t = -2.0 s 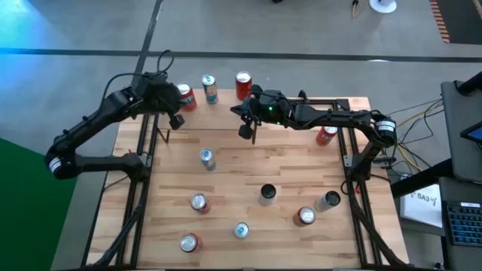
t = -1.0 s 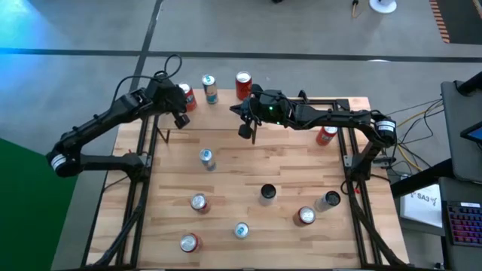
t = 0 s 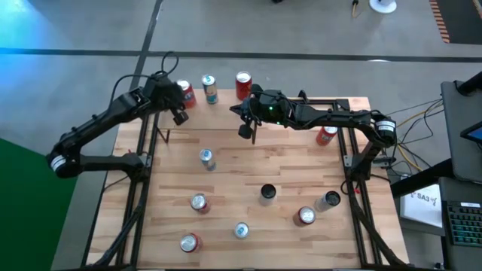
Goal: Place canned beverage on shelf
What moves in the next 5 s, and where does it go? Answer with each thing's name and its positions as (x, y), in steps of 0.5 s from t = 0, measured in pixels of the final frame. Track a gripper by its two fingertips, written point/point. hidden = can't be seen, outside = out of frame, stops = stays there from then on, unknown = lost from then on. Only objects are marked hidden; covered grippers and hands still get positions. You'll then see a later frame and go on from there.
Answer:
robot's left gripper: (183, 98)/(183, 98) (184, 98)/(184, 98) (195, 113)/(195, 113) (181, 110)/(181, 110) (184, 113)/(184, 113) (178, 107)/(178, 107) (188, 106)/(188, 106) (187, 99)/(187, 99) (186, 97)/(186, 97) (186, 96)/(186, 96) (190, 102)/(190, 102)
robot's right gripper: (230, 109)/(230, 108) (230, 109)/(230, 109) (229, 108)/(229, 108) (225, 112)/(225, 112) (230, 113)/(230, 113) (228, 101)/(228, 101) (226, 99)/(227, 99) (227, 99)/(227, 99) (227, 99)/(227, 99) (227, 100)/(227, 99) (227, 108)/(227, 108)

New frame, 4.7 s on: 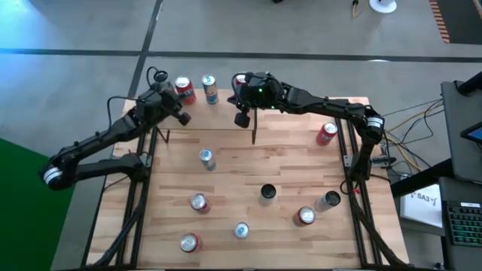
robot's left gripper: (185, 95)/(185, 95) (191, 111)/(191, 111) (190, 131)/(190, 131) (188, 148)/(188, 148) (195, 167)/(195, 167) (203, 179)/(203, 179) (203, 180)/(203, 180) (196, 149)/(196, 149) stops
robot's right gripper: (227, 100)/(227, 100) (228, 118)/(228, 118) (240, 145)/(240, 144) (261, 182)/(261, 182) (303, 208)/(303, 207) (299, 210)/(299, 210) (291, 208)/(291, 208) (281, 212)/(279, 195) (275, 212)/(272, 191) (281, 198)/(280, 178) (276, 199)/(275, 181)

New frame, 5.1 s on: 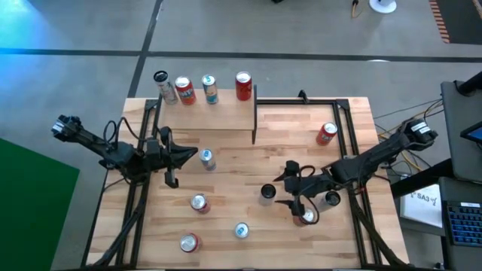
silver can with black top: (267, 195) (267, 192) (267, 189) (258, 171) (236, 130) (221, 115) (215, 109) stops
robot's left gripper: (197, 149)/(197, 149) (200, 151)/(200, 151) (201, 152)/(201, 152) (206, 155)/(207, 159) (191, 130)/(197, 142) (184, 129)/(190, 140) (179, 124)/(186, 134) (178, 121)/(185, 132) (183, 126)/(190, 137) (183, 125)/(189, 136) (189, 129)/(194, 141)
robot's right gripper: (274, 201)/(273, 182) (263, 205)/(261, 187) (262, 200)/(261, 188) (255, 180)/(255, 166) (230, 132)/(232, 119) (214, 114)/(219, 103) (209, 107)/(215, 97) (205, 105)/(211, 95) (208, 108)/(214, 97) (206, 107)/(214, 93) (211, 102)/(218, 86)

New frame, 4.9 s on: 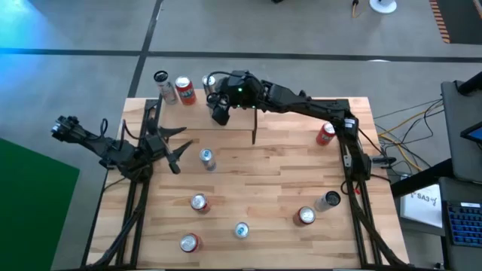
robot's left gripper: (187, 129)/(193, 140) (194, 127)/(198, 139) (203, 115)/(208, 127) (211, 97)/(214, 107) (215, 91)/(217, 101) (218, 90)/(220, 108) (219, 91)/(222, 108) (214, 87)/(217, 105) (218, 92)/(220, 109) (216, 88)/(219, 105) (217, 88)/(221, 105)
robot's right gripper: (208, 104)/(215, 89) (225, 113)/(229, 96) (240, 124)/(242, 107) (246, 127)/(248, 109) (251, 120)/(252, 102) (251, 121)/(252, 104) (251, 121)/(253, 104) stops

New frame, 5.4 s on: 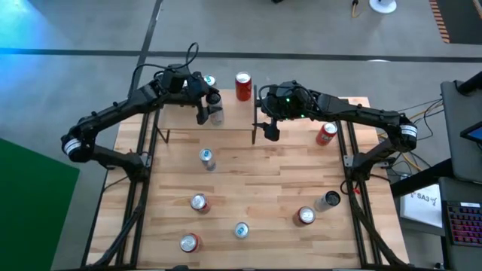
silver can with black top: (215, 108) (214, 107) (202, 105) (189, 105) (179, 106) (171, 107) stops
robot's left gripper: (218, 92)/(221, 108) (216, 92)/(220, 103) (209, 90)/(213, 101) (181, 90)/(190, 99) (166, 92)/(177, 99) (167, 92)/(178, 101) (167, 91)/(178, 99) (166, 91)/(179, 100) (165, 89)/(179, 99) (161, 84)/(175, 94) (173, 85)/(184, 97)

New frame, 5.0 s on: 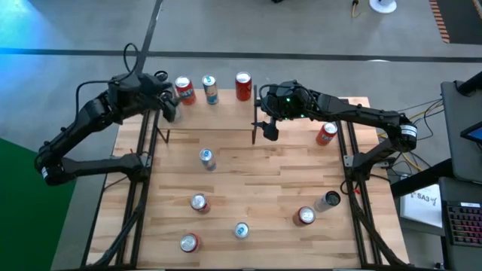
robot's left gripper: (173, 85)/(184, 97) (178, 105)/(184, 110) (176, 103)/(178, 104) (171, 103)/(173, 104) (167, 103)/(169, 104) (164, 117)/(166, 119) (161, 109)/(162, 111) (159, 104)/(161, 105) (166, 109)/(168, 110) (163, 103)/(165, 104) (162, 101)/(163, 102)
robot's right gripper: (251, 124)/(253, 107) (250, 129)/(252, 112) (250, 131)/(251, 114) stops

